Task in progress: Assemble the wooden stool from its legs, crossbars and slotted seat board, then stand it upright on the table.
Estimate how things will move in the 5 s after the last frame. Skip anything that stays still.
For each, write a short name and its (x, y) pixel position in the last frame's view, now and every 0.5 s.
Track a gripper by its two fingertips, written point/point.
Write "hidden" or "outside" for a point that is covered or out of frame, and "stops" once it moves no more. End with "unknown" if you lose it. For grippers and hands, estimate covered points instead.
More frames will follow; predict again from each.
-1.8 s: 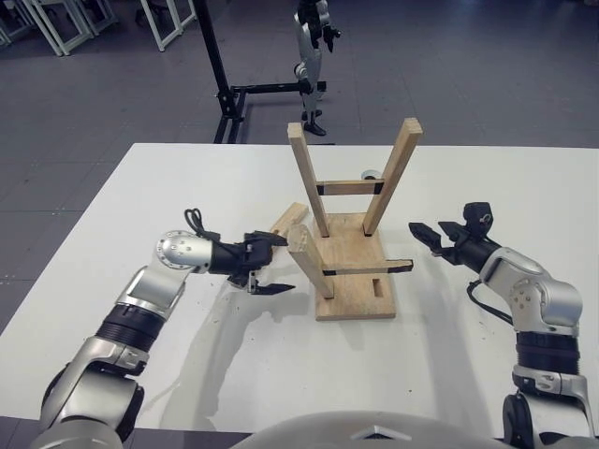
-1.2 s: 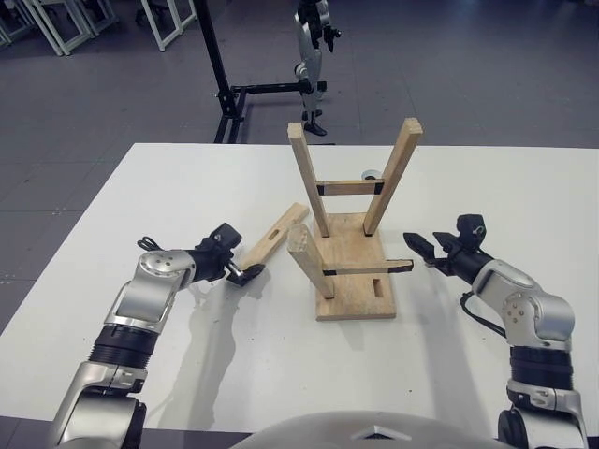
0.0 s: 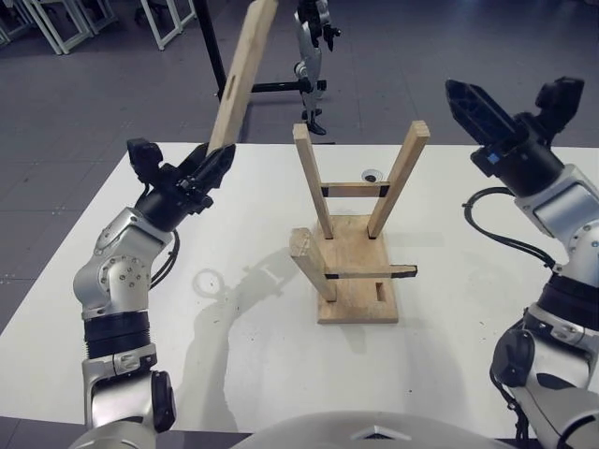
wooden stool leg with slot: (237, 86) (330, 96) (373, 110) (381, 126) (376, 137) (411, 149) (445, 179) (441, 249) (425, 247) (399, 267) (399, 276)
wooden stool body (slotted seat with three legs and crossbars): (355, 239) (355, 239) (355, 239) (355, 239) (355, 239) (355, 239) (355, 239) (354, 239) (344, 242) stops
left gripper: (234, 145)/(211, 143) (290, 168)/(273, 157) (318, 185)/(305, 170) (328, 199)/(315, 183) (313, 194)/(314, 173) (289, 270)/(268, 237) (338, 303)/(305, 274) (343, 289)/(309, 271) (323, 309)/(294, 286) stops
right gripper: (446, 81)/(465, 85) (385, 103)/(391, 117) (354, 124)/(353, 134) (344, 144)/(340, 142) (338, 150)/(334, 145) (372, 163)/(375, 155) (406, 192)/(411, 183) (412, 266)/(416, 248) (391, 268)/(395, 248) (366, 286)/(370, 264) (365, 294)/(371, 269)

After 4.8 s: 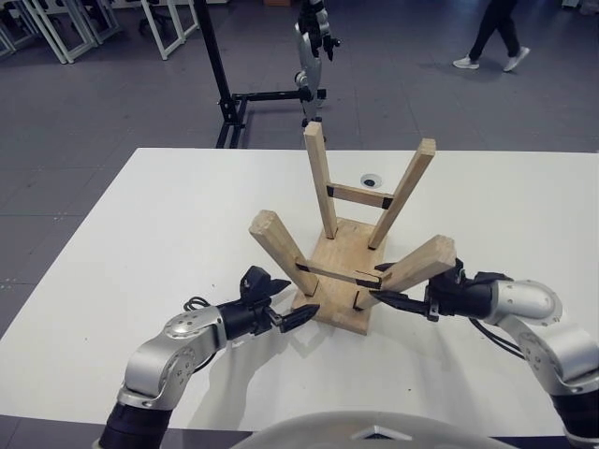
wooden stool leg with slot: (403, 274) (392, 279) (384, 264) (379, 251) (375, 245) (371, 239) (369, 234) (374, 232) (387, 239) (395, 248) (390, 260)
wooden stool body (slotted seat with three legs and crossbars): (343, 242) (338, 243) (336, 230) (335, 222) (334, 219) (333, 216) (331, 212) (336, 211) (339, 217) (340, 222) (339, 226)
left gripper: (320, 305)/(291, 282) (326, 307)/(295, 284) (260, 204)/(228, 187) (252, 160)/(223, 147) (302, 183)/(276, 170) (351, 205)/(330, 193) outside (278, 211)/(262, 194) (283, 206)/(267, 193) (294, 202)/(275, 198) (300, 221)/(279, 216)
right gripper: (369, 292)/(374, 268) (361, 297)/(365, 271) (353, 281)/(360, 256) (349, 268)/(357, 245) (348, 264)/(355, 240) (347, 259)/(353, 236) (346, 255)/(352, 232) (351, 254)/(358, 231) (362, 262)/(364, 239) (383, 266)/(384, 240) (416, 223)/(431, 198)

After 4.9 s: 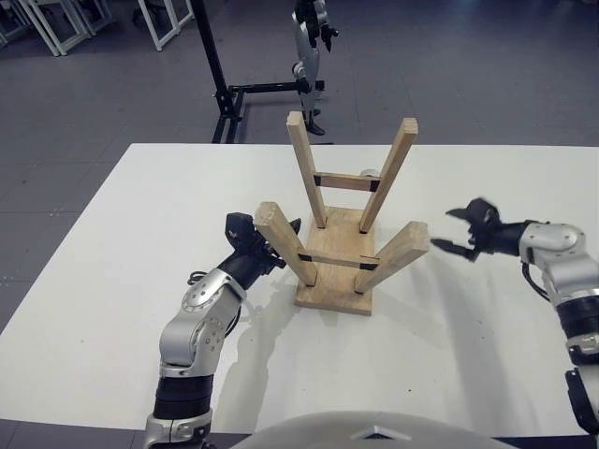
wooden stool leg with slot: (389, 260) (390, 260) (391, 260) (398, 254) (394, 253) (393, 252) (303, 250) (303, 250) (291, 254) (279, 251) (269, 239)
wooden stool body (slotted seat with three legs and crossbars): (339, 226) (340, 226) (341, 227) (350, 224) (349, 224) (348, 224) (321, 217) (321, 217) (326, 221) (328, 221) (324, 217)
left gripper: (300, 219)/(280, 214) (296, 227)/(276, 223) (299, 229)/(280, 225) (299, 235)/(284, 228) (280, 297)/(266, 285) (273, 254)/(258, 239) (205, 208)/(187, 185) (296, 259)/(280, 216) (301, 259)/(292, 230) (301, 249)/(297, 230) (294, 229)/(291, 212)
right gripper: (431, 240)/(446, 212) (359, 152)/(372, 140) (358, 151)/(366, 138) (398, 0)/(419, 0) (411, 268)/(419, 246) (373, 292)/(379, 271) (351, 298)/(355, 276) (404, 269)/(418, 228) (417, 215)/(428, 180) (411, 200)/(420, 165) (380, 236)/(389, 197)

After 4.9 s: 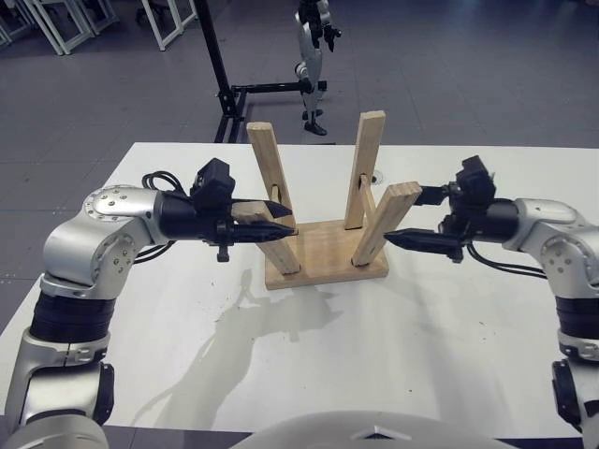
wooden stool leg with slot: (270, 239) (265, 237) (268, 236) (277, 235) (284, 232) (291, 227) (294, 227) (293, 228) (290, 223) (294, 250) (298, 279)
wooden stool body (slotted seat with three legs and crossbars): (325, 217) (322, 216) (326, 237) (334, 272) (340, 290) (343, 283) (344, 281) (343, 281) (342, 273) (351, 260) (359, 248)
left gripper: (296, 230)/(293, 212) (288, 226)/(285, 209) (286, 223)/(282, 208) (289, 220)/(282, 210) (275, 219)/(267, 213) (236, 218)/(229, 218) (236, 277)/(232, 259) (260, 315)/(256, 287) (277, 308)/(272, 287) (269, 278)/(264, 268) (262, 240)/(256, 243)
right gripper: (383, 235)/(391, 194) (368, 241)/(379, 210) (367, 239)/(373, 223) (374, 231)/(371, 234) (397, 216)/(390, 230) (444, 191)/(438, 204) (456, 300)/(448, 273) (420, 364)/(417, 318) (382, 325)/(385, 298) (406, 268)/(407, 259) (424, 213)/(424, 218)

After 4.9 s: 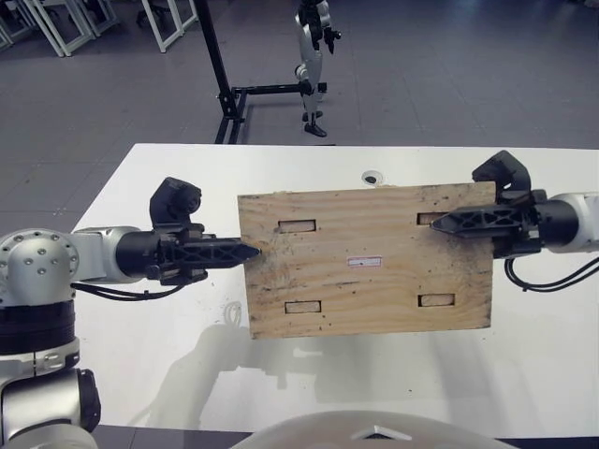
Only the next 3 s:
wooden stool leg with slot: (299, 281) (292, 274) (278, 250) stops
wooden stool body (slotted seat with three legs and crossbars): (361, 253) (348, 229) (333, 208) stops
left gripper: (261, 252)/(256, 251) (267, 195)/(259, 210) (269, 147)/(259, 169) (230, 155)/(222, 165) (222, 173)/(212, 174) (252, 196)/(232, 194) (261, 200)/(235, 196)
right gripper: (431, 224)/(430, 226) (399, 168)/(402, 183) (385, 146)/(394, 166) (424, 158)/(434, 166) (429, 176)/(452, 177) (398, 193)/(440, 193) (394, 194)/(436, 193)

